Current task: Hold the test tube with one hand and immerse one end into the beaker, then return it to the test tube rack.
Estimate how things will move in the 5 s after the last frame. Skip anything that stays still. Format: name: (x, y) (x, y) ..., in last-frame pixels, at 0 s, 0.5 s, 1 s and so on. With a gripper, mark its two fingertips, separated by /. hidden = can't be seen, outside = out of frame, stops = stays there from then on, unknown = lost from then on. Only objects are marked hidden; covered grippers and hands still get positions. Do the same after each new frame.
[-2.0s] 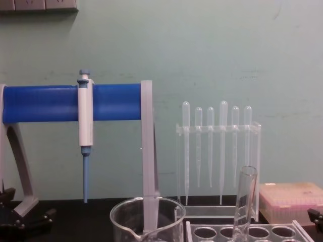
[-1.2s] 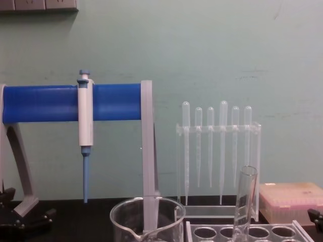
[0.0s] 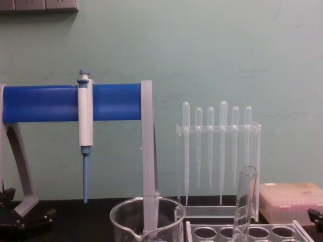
glass test tube: (241, 232) (241, 232) (241, 232) (241, 232) (241, 232) (241, 232) (241, 232) (241, 232) (241, 232) (240, 229) (240, 222)
robot's right gripper: (314, 215)/outside (321, 193)/outside outside outside outside/(298, 205) (246, 237)/(267, 203) (230, 224)/(256, 194) (229, 222)/(255, 194) (234, 215)/(249, 198) (241, 210)/(247, 202) (240, 205)/(247, 199)

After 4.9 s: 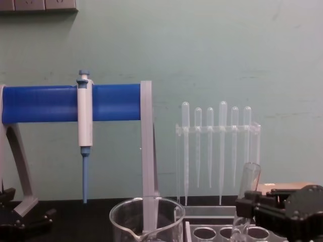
glass test tube: (240, 228) (240, 197) (241, 163) (246, 138) (248, 129) (249, 124) stops
robot's right gripper: (240, 208)/(247, 201) (240, 173)/(246, 169) (239, 138)/(245, 133) (245, 110)/(251, 106) (246, 99)/(251, 96) (248, 95)/(254, 93) stops

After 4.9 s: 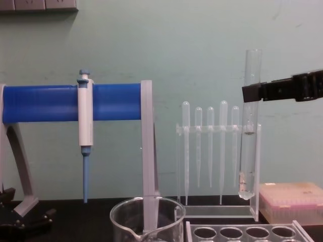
glass test tube: (250, 125) (250, 125) (250, 125) (250, 125) (250, 125) (250, 125) (250, 125) (222, 117) (172, 120) (151, 151) (150, 192)
robot's right gripper: (249, 96)/(254, 93) (249, 96)/(254, 93) (249, 96)/(254, 93) (249, 96)/(254, 93) (249, 96)/(254, 93) (249, 96)/(254, 93) (249, 96)/(254, 93) (228, 88)/(233, 85) (165, 84)/(172, 82) (141, 123)/(149, 119) (145, 169)/(153, 164)

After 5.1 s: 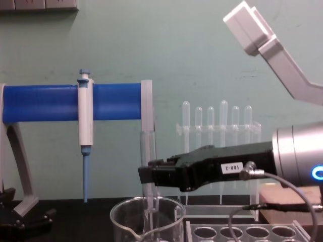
glass test tube: (150, 201) (150, 209) (151, 216) (151, 220) stops
robot's right gripper: (145, 175)/(152, 169) (145, 185)/(152, 179) (147, 192)/(155, 185) (147, 197)/(154, 190) stops

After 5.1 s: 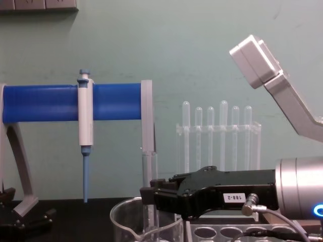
glass test tube: (151, 219) (151, 219) (151, 219) (151, 219) (151, 219) (151, 219) (151, 219) (151, 219) (151, 219) (153, 198) (156, 153)
robot's right gripper: (147, 196)/(154, 189) (147, 196)/(154, 189) (147, 196)/(154, 189) (147, 196)/(154, 189) (147, 196)/(154, 189) (147, 196)/(154, 189) (147, 196)/(154, 189) (147, 196)/(154, 189) (147, 196)/(154, 189) (150, 176)/(157, 169) (152, 125)/(159, 121)

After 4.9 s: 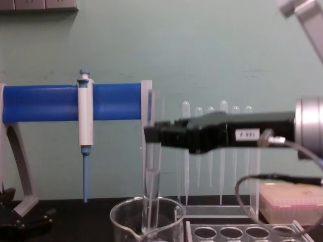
glass test tube: (153, 163) (166, 112) (210, 109) (245, 137) (248, 164) (245, 178) (242, 190) (239, 203) (238, 218) (245, 225) (248, 228)
robot's right gripper: (150, 135)/(158, 131) (166, 83)/(173, 81) (208, 75)/(214, 72) (249, 112)/(254, 107) (249, 140)/(254, 135) (248, 151)/(253, 146) (243, 164)/(248, 159) (238, 180)/(244, 174) (236, 197)/(242, 191) (234, 199)/(242, 190) (233, 163)/(254, 149)

